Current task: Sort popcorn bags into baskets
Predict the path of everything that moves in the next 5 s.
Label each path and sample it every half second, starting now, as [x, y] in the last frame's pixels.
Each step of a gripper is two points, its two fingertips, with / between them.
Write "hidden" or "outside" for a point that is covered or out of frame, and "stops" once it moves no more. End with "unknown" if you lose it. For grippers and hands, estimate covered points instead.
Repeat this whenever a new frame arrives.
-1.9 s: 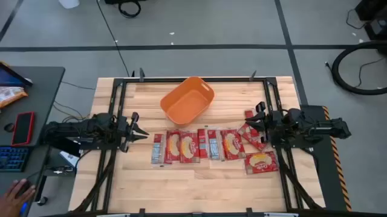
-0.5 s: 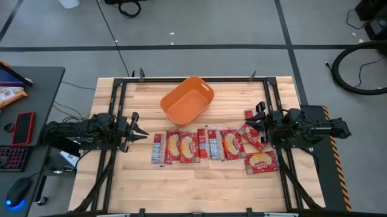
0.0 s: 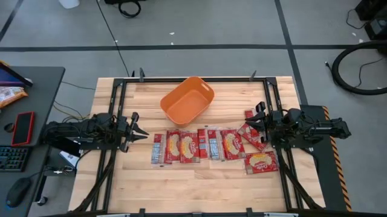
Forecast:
red popcorn bag: [257, 122] [257, 122] [257, 122] [257, 122] [257, 122] [257, 122] [257, 122] [257, 123] [258, 125] [244, 123] [225, 117]
robot's left gripper: [149, 135]/[148, 137] [147, 132]/[146, 135] [146, 123]/[145, 125] [145, 117]/[145, 119] [150, 110]/[151, 116] [147, 107]/[149, 114] stops
robot's right gripper: [245, 121]/[245, 119] [248, 115]/[248, 113] [250, 113]/[249, 110] [233, 115]/[233, 113] [232, 113]/[233, 111] [244, 119]/[248, 116] [243, 119]/[249, 114] [246, 119]/[251, 114] [252, 118]/[252, 118] [239, 115]/[239, 114] [220, 110]/[220, 110]

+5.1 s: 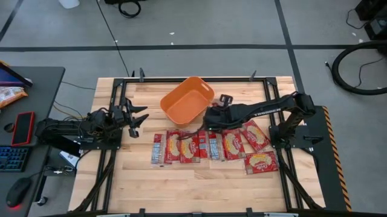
orange plastic basket: [187, 101] [187, 101] [187, 101] [187, 98] [190, 99] [193, 101] [201, 107] stops
red popcorn bag: [221, 116] [198, 104] [186, 99] [189, 96] [195, 99] [200, 102] [207, 111] stops
robot's right gripper: [215, 109]/[215, 109] [192, 102]/[192, 102] [182, 99]/[182, 98] [188, 101]/[186, 98] [196, 98]/[194, 94] [214, 106]/[213, 102] [207, 114]/[208, 110] [210, 129]/[211, 124] [231, 144]/[233, 139] [247, 142]/[252, 138] [249, 143]/[253, 138]

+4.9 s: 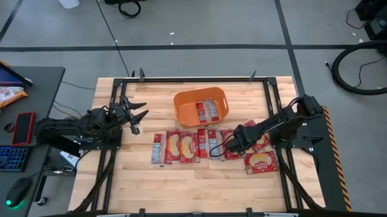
red popcorn bag: [255, 136] [239, 125] [223, 115] [207, 105] [198, 109] [196, 112] stops
red popcorn bag: [233, 145] [233, 145] [233, 145] [233, 145] [233, 145] [233, 145] [233, 145] [233, 145] [238, 143] [244, 142] [234, 139]
red popcorn bag: [218, 144] [218, 144] [218, 144] [218, 144] [218, 144] [218, 144] [218, 144] [218, 144] [221, 144] [225, 144] [227, 143]
robot's right gripper: [248, 142]/[253, 138] [251, 141]/[252, 140] [239, 128]/[239, 128] [209, 110]/[209, 110] [204, 107]/[205, 105] [206, 121]/[207, 117] [218, 142]/[222, 137] [223, 151]/[228, 145] [228, 148]/[233, 142] [235, 147]/[235, 146] [230, 141]/[230, 141]

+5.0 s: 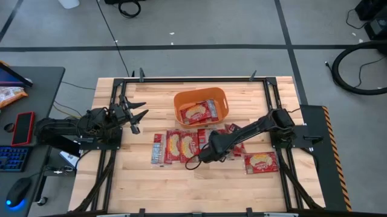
red popcorn bag: [234, 139] [219, 140] [210, 139] [211, 141] [212, 141] [213, 140] [214, 142] stops
red popcorn bag: [208, 143] [208, 143] [208, 143] [208, 143] [208, 143] [208, 143] [210, 144] [211, 147] [212, 149] stops
robot's right gripper: [230, 141]/[230, 141] [217, 134]/[217, 134] [212, 137]/[213, 136] [206, 156]/[207, 150] [211, 161]/[213, 153] [216, 159]/[218, 151] [222, 157]/[222, 156] [224, 156]/[225, 155] [225, 155]/[225, 153] [225, 151]/[226, 149] [217, 163]/[218, 156]

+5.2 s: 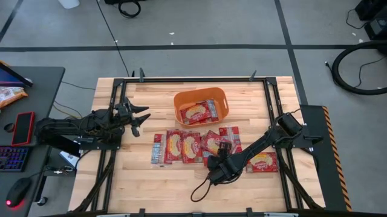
red popcorn bag: [216, 144] [215, 143] [215, 142] [218, 140] [221, 137] [222, 136] [222, 135] [219, 132] [217, 131] stops
red popcorn bag: [230, 142] [231, 141] [231, 141] [233, 139] [233, 136] stops
red popcorn bag: [212, 150] [212, 149] [212, 148] [215, 146] [216, 146] [216, 146] [216, 145] [216, 144] stops
robot's right gripper: [217, 162]/[218, 154] [218, 160]/[219, 153] [216, 157]/[217, 150] [223, 154]/[224, 148] [224, 144]/[224, 140] [224, 148]/[225, 144] [223, 148]/[224, 144] [222, 140]/[222, 137] [217, 142]/[218, 139] [216, 140]/[217, 134] [217, 137]/[217, 135]

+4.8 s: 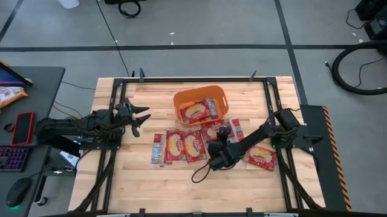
red popcorn bag: [216, 130] [216, 131] [212, 119] [205, 110] [198, 108] stops
robot's left gripper: [149, 108]/[151, 114] [149, 108]/[151, 114] [150, 110]/[152, 116] [151, 112]/[152, 118] [151, 112]/[152, 118] [152, 115]/[153, 121] [159, 130]/[160, 135] [163, 130]/[164, 137] [167, 135]/[165, 142] [170, 138]/[165, 143] [170, 141]/[165, 144]
robot's right gripper: [216, 138]/[217, 133] [218, 137]/[218, 137] [215, 127]/[215, 127] [209, 110]/[209, 109] [198, 107]/[198, 104] [209, 116]/[209, 112] [212, 124]/[213, 119] [205, 131]/[205, 125] [204, 136]/[203, 130] [200, 140]/[199, 134] [200, 139]/[199, 134]

